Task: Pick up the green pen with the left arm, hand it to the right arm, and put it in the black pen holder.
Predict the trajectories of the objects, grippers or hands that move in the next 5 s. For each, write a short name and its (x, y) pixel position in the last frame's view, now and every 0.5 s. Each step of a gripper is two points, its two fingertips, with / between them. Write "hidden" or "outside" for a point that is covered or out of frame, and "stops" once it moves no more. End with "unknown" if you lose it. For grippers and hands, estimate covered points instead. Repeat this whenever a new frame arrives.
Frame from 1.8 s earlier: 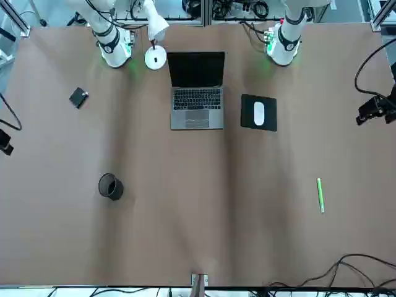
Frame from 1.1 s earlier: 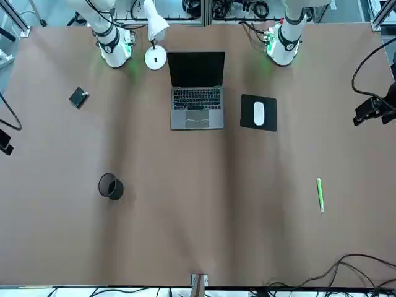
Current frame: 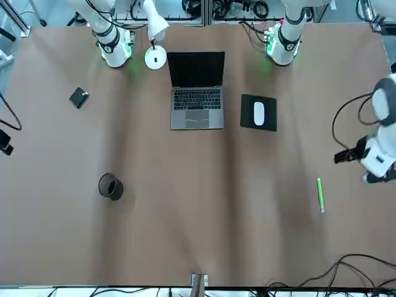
green pen: (321, 196) (321, 196) (321, 196) (321, 196) (322, 197) (328, 203) (322, 206) (297, 196) (256, 172) (219, 153) (199, 143)
left gripper: (9, 155)/(13, 148) (9, 155)/(13, 148) (9, 155)/(13, 148) (9, 155)/(13, 148) (9, 155)/(13, 148) (10, 155)/(13, 148) (10, 155)/(14, 148) (23, 155)/(27, 148) (56, 156)/(59, 149) (99, 158)/(102, 151) (139, 168)/(143, 163)
right gripper: (335, 163)/(335, 157) (321, 183)/(319, 176) (316, 184)/(322, 181) (314, 185)/(322, 184) (317, 185)/(322, 184) (323, 190)/(328, 189) (319, 193)/(324, 192) (298, 184)/(302, 184) (264, 166)/(268, 163) (231, 151)/(233, 147) (210, 142)/(212, 138)

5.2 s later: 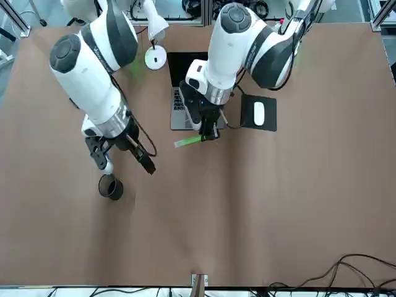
green pen: (194, 139) (186, 144) (184, 144) (181, 145) (178, 152) (174, 153) (174, 152) (171, 154) (153, 164) (118, 179) (100, 186)
left gripper: (150, 174)/(155, 170) (160, 170)/(165, 166) (161, 168)/(166, 164) (163, 165)/(168, 161) (163, 165)/(168, 161) (164, 163)/(170, 160) (163, 162)/(169, 159) (161, 163)/(165, 160) (145, 173)/(148, 169) (112, 186)/(115, 181) (97, 193)/(100, 189)
right gripper: (205, 139)/(207, 134) (196, 144)/(197, 139) (193, 144)/(194, 140) (189, 145)/(191, 140) (187, 152)/(189, 147) (186, 152)/(187, 147) (185, 152)/(186, 147) (185, 153)/(186, 147) (192, 156)/(195, 147) (234, 156)/(237, 148) (284, 151)/(284, 143)

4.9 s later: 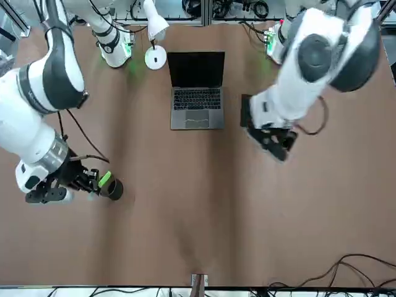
green pen: (100, 185) (100, 189) (100, 193) (100, 193) (103, 190) (109, 188) stops
left gripper: (97, 192)/(100, 188) (97, 195)/(100, 191) (98, 198)/(100, 194) (98, 199)/(101, 194) (101, 195)/(104, 191) (105, 196)/(111, 184) (80, 179)/(84, 168) (48, 157)/(49, 150) (35, 137)/(37, 130) (34, 146)/(37, 139) (34, 148)/(37, 141)
right gripper: (280, 155)/(280, 147) (299, 135)/(299, 128) (318, 116)/(318, 108) (323, 109)/(323, 101) (318, 114)/(317, 107) (322, 117)/(322, 110) (324, 118)/(323, 111) (324, 118)/(323, 111) (324, 119)/(323, 112) (327, 120)/(325, 113) (329, 121)/(328, 114)

